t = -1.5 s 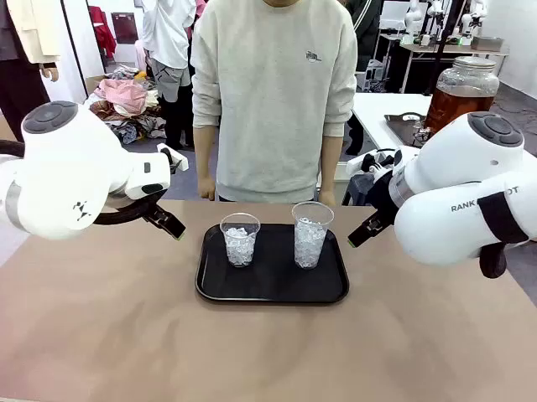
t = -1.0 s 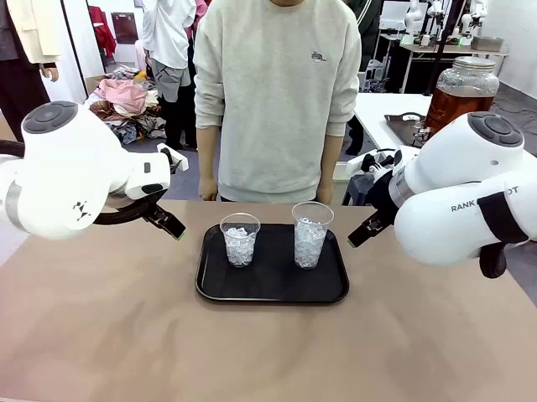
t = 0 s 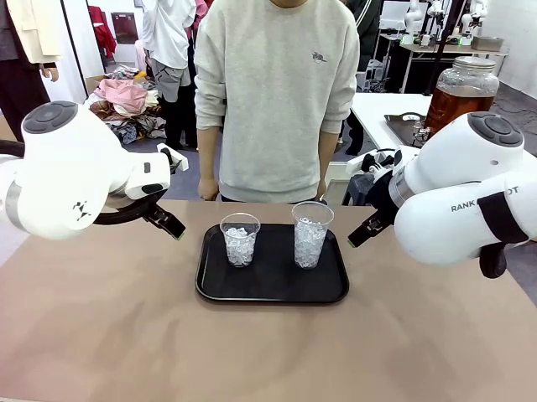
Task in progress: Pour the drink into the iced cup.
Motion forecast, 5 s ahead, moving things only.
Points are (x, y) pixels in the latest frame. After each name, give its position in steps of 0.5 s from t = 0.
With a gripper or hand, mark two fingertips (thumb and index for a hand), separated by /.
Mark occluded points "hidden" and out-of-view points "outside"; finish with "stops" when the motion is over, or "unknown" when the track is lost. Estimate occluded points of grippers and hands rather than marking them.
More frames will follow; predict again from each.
hand on the left: (214, 199)/(208, 200) (217, 199)/(211, 201) (219, 200)/(213, 203) (222, 200)/(216, 204) (222, 200)/(216, 204) (222, 200)/(216, 204) (223, 200)/(217, 204) (225, 200)/(219, 204) (228, 200)/(221, 203) (228, 200)/(222, 204) (227, 165)/(225, 177)
robot's left gripper: (179, 236)/(152, 217) (182, 220)/(153, 205) (173, 197)/(148, 194) (164, 198)/(141, 201) (165, 194)/(141, 199) (155, 167)/(137, 192) (150, 160)/(140, 193) (148, 165)/(141, 200) (151, 162)/(145, 197) stops
robot's right gripper: (378, 225)/(351, 243) (383, 216)/(354, 230) (402, 200)/(376, 203) (404, 202)/(382, 198) (406, 202)/(383, 196) (410, 194)/(394, 165) (412, 196)/(407, 156) (410, 205)/(407, 165) stops

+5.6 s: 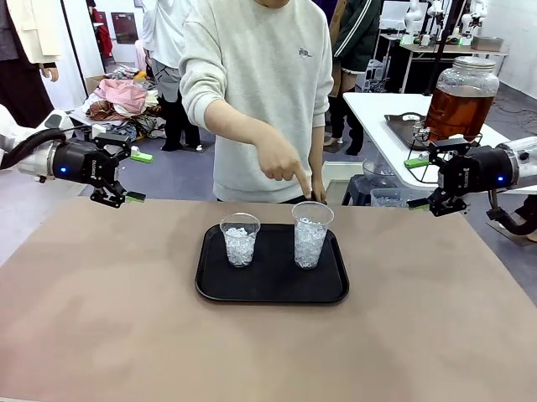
hand on the left: (291, 174)/(309, 198) (301, 179)/(312, 205) (302, 179)/(313, 206) (303, 175)/(313, 204) (305, 172)/(315, 200) (305, 171)/(315, 199) (304, 169)/(313, 197) (303, 168)/(313, 195) (302, 169)/(311, 196) (301, 171)/(310, 198) (298, 166)/(308, 190)
hand on the right: (316, 199)/(321, 203) (317, 199)/(322, 203) (321, 200)/(326, 204) (326, 202)/(331, 205) (333, 203)/(338, 207) stops
robot's right gripper: (408, 206)/(406, 166) (408, 206)/(406, 166) (408, 206)/(406, 166) (405, 196)/(406, 162) (396, 186)/(401, 171) (397, 187)/(402, 173) (388, 184)/(395, 180) (377, 184)/(382, 199) (375, 188)/(380, 205) (370, 193)/(376, 211) (353, 209)/(360, 232)

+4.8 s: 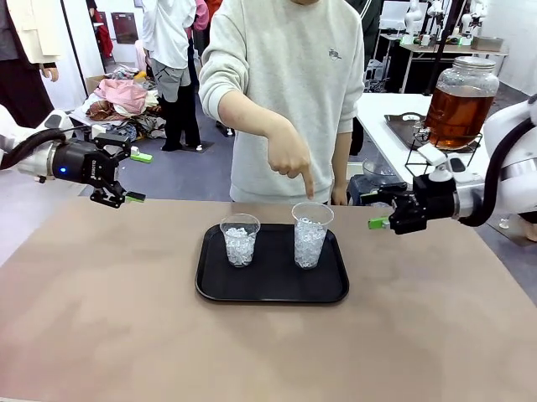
hand on the left: (300, 172)/(310, 199) (293, 156)/(303, 176) (246, 170)/(244, 180) (231, 194)/(226, 199) (229, 201)/(223, 205) (228, 201)/(222, 205) (229, 201)/(223, 205) (230, 201)/(224, 205) stops
robot's right gripper: (360, 203)/(367, 224) (345, 216)/(351, 238) (344, 217)/(350, 238) (338, 221)/(346, 243) (329, 225)/(337, 245) (324, 226)/(332, 247) (319, 227)/(326, 248) (313, 227)/(320, 248) (308, 228)/(316, 249) (302, 229)/(309, 250) (296, 231)/(302, 252)

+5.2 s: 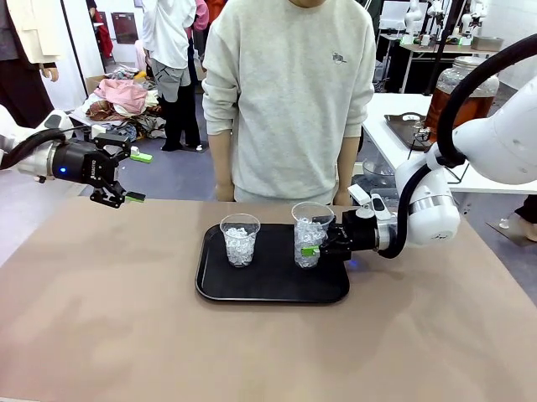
tall clear plastic cup with ice: (310, 235) (310, 234) (313, 207) (317, 174) (317, 171) (317, 172) (317, 172) (318, 172) (318, 172) (317, 170) (314, 166)
hand on the left: (233, 201)/(227, 205) (233, 201)/(226, 205) (232, 201)/(226, 205) (232, 201)/(226, 205) (230, 201)/(224, 205) (227, 201)/(221, 205) (221, 200)/(215, 204) stops
hand on the right: (336, 203)/(341, 208) (335, 203)/(341, 208) (334, 203)/(340, 208) (334, 203)/(340, 208) (332, 190)/(337, 196) (312, 146)/(326, 150) (296, 139)/(333, 143) (295, 151)/(340, 158) (295, 152)/(338, 158) (294, 149)/(336, 155) (292, 144)/(334, 151)
robot's right gripper: (295, 232)/(300, 251) (294, 233)/(298, 249) (299, 206)/(304, 222) (300, 171)/(307, 184) (301, 168)/(308, 181) (301, 169)/(308, 182) (301, 169)/(308, 182) (301, 169)/(308, 182) (301, 169)/(308, 182) (301, 169)/(308, 182) (303, 168)/(312, 184)

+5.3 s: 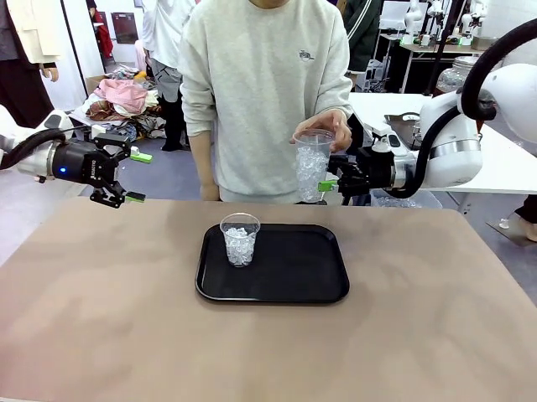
tall clear plastic cup with ice: (313, 164) (311, 157) (311, 160) (312, 153) (317, 149) (336, 143) (377, 153) (397, 153) (399, 153) (402, 152) (404, 152)
hand on the left: (218, 199)/(212, 203) (216, 199)/(211, 203) (215, 199)/(209, 203) (215, 199)/(209, 203) (219, 198)/(213, 203) (238, 198)/(232, 203) (354, 147)/(352, 153) (422, 122)/(429, 116) stops
hand on the right: (291, 141)/(333, 148) (289, 132)/(331, 139) (291, 139)/(328, 142) (297, 127)/(329, 133) (306, 123)/(335, 129) (323, 123)/(355, 126) (370, 142)/(397, 134) (394, 144)/(411, 134) (395, 143)/(414, 133) (397, 141)/(416, 133) (398, 140)/(418, 132)
robot's right gripper: (310, 168)/(319, 184) (340, 176)/(348, 191) (360, 192)/(369, 212) (368, 202)/(379, 223) stops

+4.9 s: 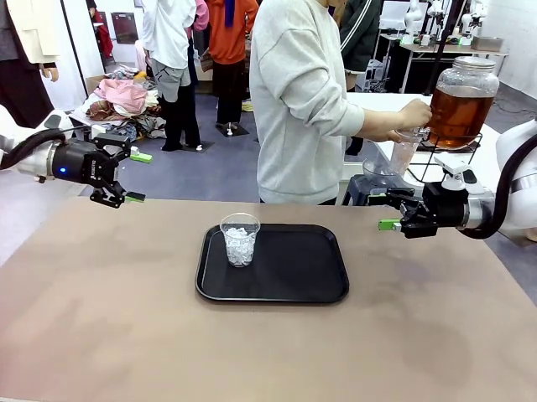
tall clear plastic cup with ice: (404, 152) (404, 152) (404, 152) (404, 152) (404, 152) (401, 152) (398, 152) (392, 152) (405, 133) (425, 115) (436, 119)
hand on the left: (425, 121)/(431, 116) (426, 121)/(433, 116) (428, 121)/(434, 116) (428, 121)/(435, 116) (428, 121)/(435, 116) (425, 122)/(432, 117) (422, 124)/(428, 118) (419, 125)/(425, 118) (396, 132)/(403, 132) (369, 143)/(376, 151) (359, 155)/(365, 165)
hand on the right: (398, 140)/(418, 132) (398, 139)/(418, 132) (398, 139)/(418, 132) (399, 139)/(418, 132) (399, 139)/(418, 132) (396, 138)/(416, 132) (393, 137)/(414, 132) (387, 137)/(409, 133) (402, 120)/(420, 111) (421, 104)/(436, 92) (427, 109)/(446, 98)

